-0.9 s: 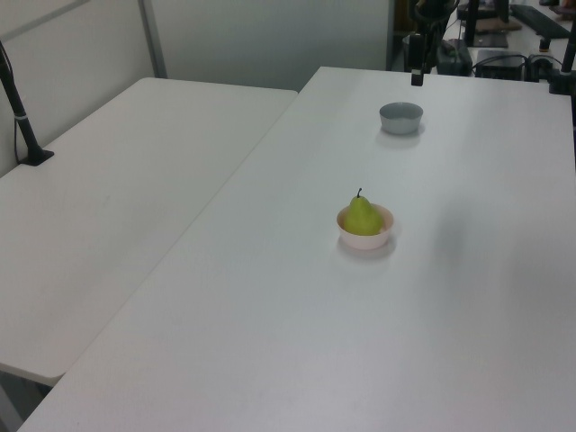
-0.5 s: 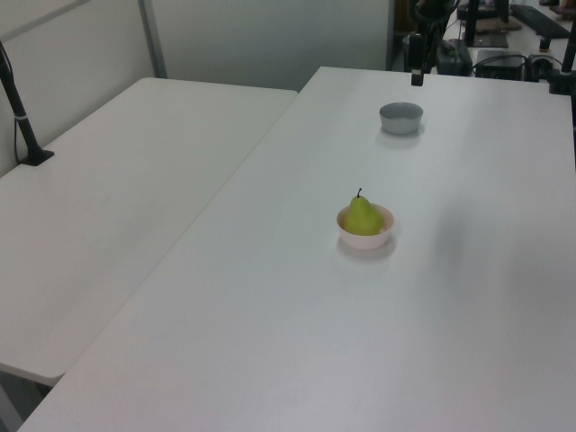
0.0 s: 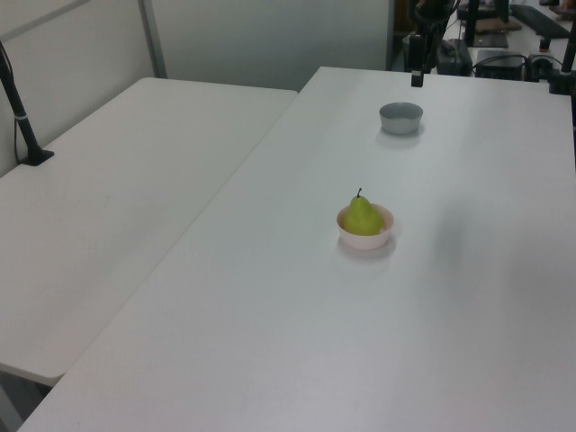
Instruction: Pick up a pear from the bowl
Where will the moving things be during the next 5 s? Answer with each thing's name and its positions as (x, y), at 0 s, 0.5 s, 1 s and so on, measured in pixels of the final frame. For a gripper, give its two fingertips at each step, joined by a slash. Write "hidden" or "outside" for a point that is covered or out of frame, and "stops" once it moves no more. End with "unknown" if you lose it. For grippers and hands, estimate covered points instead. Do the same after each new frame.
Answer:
green pear: (363, 218) (363, 218) (363, 218) (363, 218) (363, 218) (363, 218) (363, 218) (363, 218) (363, 219) (365, 198) (380, 154)
gripper: (429, 69)/(417, 87) (419, 91)/(410, 110) (389, 135)/(384, 157) (375, 168)/(371, 192) (369, 186)/(365, 211) (368, 199)/(364, 223) (365, 204)/(362, 227) (366, 210)/(363, 233) (365, 213)/(362, 233) (367, 194)/(364, 213) (382, 149)/(379, 167)

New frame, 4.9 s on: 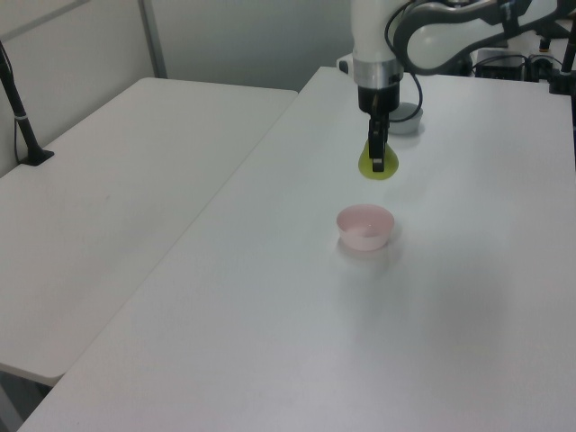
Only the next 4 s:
green pear: (378, 159) (390, 125) (390, 122) (383, 149) (377, 167) stops
gripper: (381, 154)/(378, 172) (395, 120)/(391, 135) (394, 118)/(389, 132) (388, 143)/(383, 159) (381, 162)/(376, 177) (381, 161)/(375, 179) (381, 139)/(374, 159) (399, 101)/(388, 120) (427, 73)/(418, 92)

